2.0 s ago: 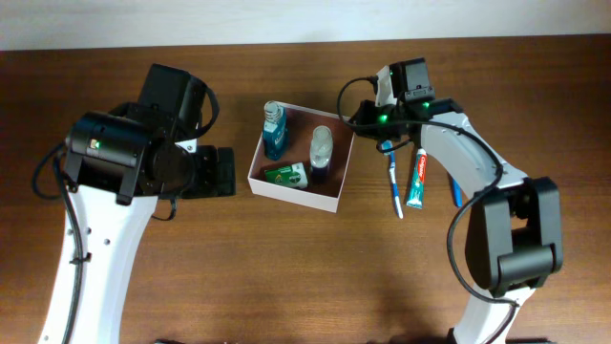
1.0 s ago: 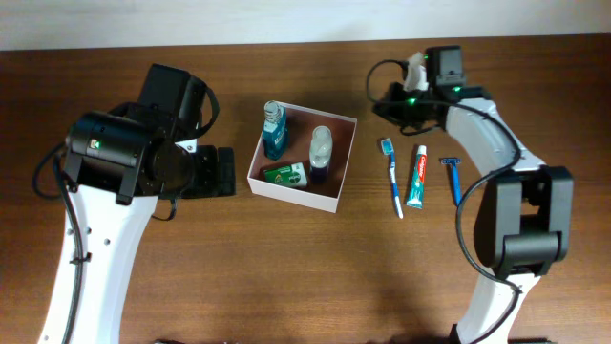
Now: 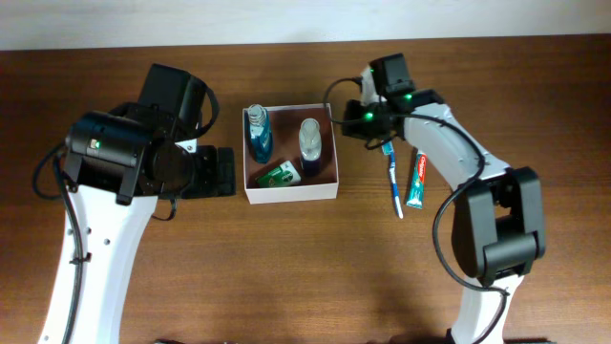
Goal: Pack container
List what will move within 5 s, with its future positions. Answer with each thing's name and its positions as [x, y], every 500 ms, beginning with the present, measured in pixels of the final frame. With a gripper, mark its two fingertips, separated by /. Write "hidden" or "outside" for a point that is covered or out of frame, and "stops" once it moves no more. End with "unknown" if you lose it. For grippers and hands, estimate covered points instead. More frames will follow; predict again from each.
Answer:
blue and white toothbrush: [393, 178] [393, 178] [393, 178] [387, 175] [357, 159] [320, 146] [294, 160] [289, 178] [290, 175] [291, 172] [292, 170]
toothpaste tube: [417, 178] [417, 178] [417, 178] [417, 178] [417, 178] [417, 178] [417, 178] [417, 178] [418, 178] [419, 178] [402, 170]
robot's right gripper: [344, 128]/[344, 128] [390, 162]/[402, 165] [391, 172]/[406, 174] [392, 176]/[395, 177] [396, 153]/[396, 153] [310, 153]/[311, 153] [287, 156]/[289, 150] [313, 145]/[324, 130] [416, 134]/[438, 137] [418, 179]/[424, 182] [406, 162]/[406, 162]

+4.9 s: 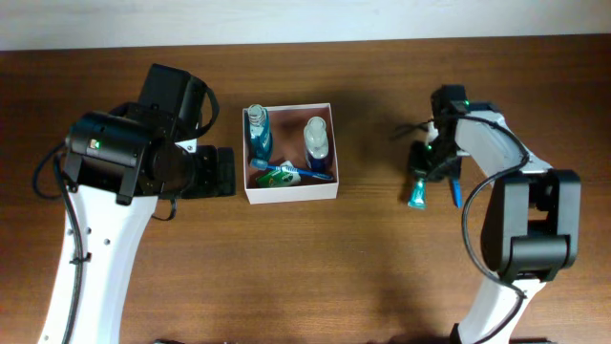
toothpaste tube: [419, 178] [331, 140] [300, 146] hidden hidden hidden hidden hidden hidden hidden hidden
blue razor: [453, 181] hidden [453, 181] [453, 181] [453, 181] [456, 181] [408, 149] hidden hidden [301, 157] [301, 157]
robot's right gripper: [416, 178]/[416, 178] [326, 138]/[327, 138] [296, 151]/[297, 149] [320, 136]/[334, 120] [433, 145]/[457, 147] [454, 183]/[461, 185] [425, 157]/[425, 157] [308, 155]/[308, 154] [283, 174]/[288, 133] [300, 145]/[328, 95] [372, 146]/[422, 100]

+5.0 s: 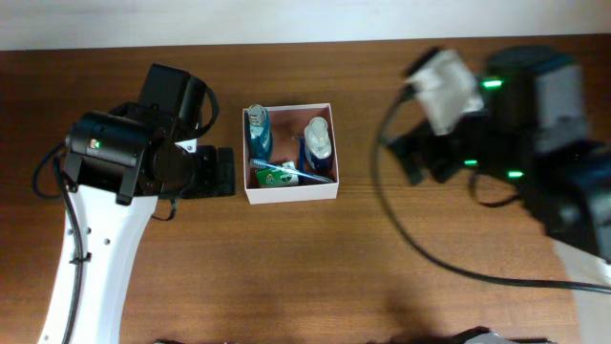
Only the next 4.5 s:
robot's left gripper: [164, 185]/[225, 179] [164, 185]/[225, 179] [164, 185]/[225, 179] [164, 184]/[225, 179] [164, 184]/[225, 179] [120, 170]/[188, 163] [109, 213]/[170, 206] [149, 243]/[200, 240] stops
robot's right gripper: [382, 144]/[435, 101] [424, 147]/[481, 117] [409, 241]/[457, 218] [404, 245]/[449, 230] stops

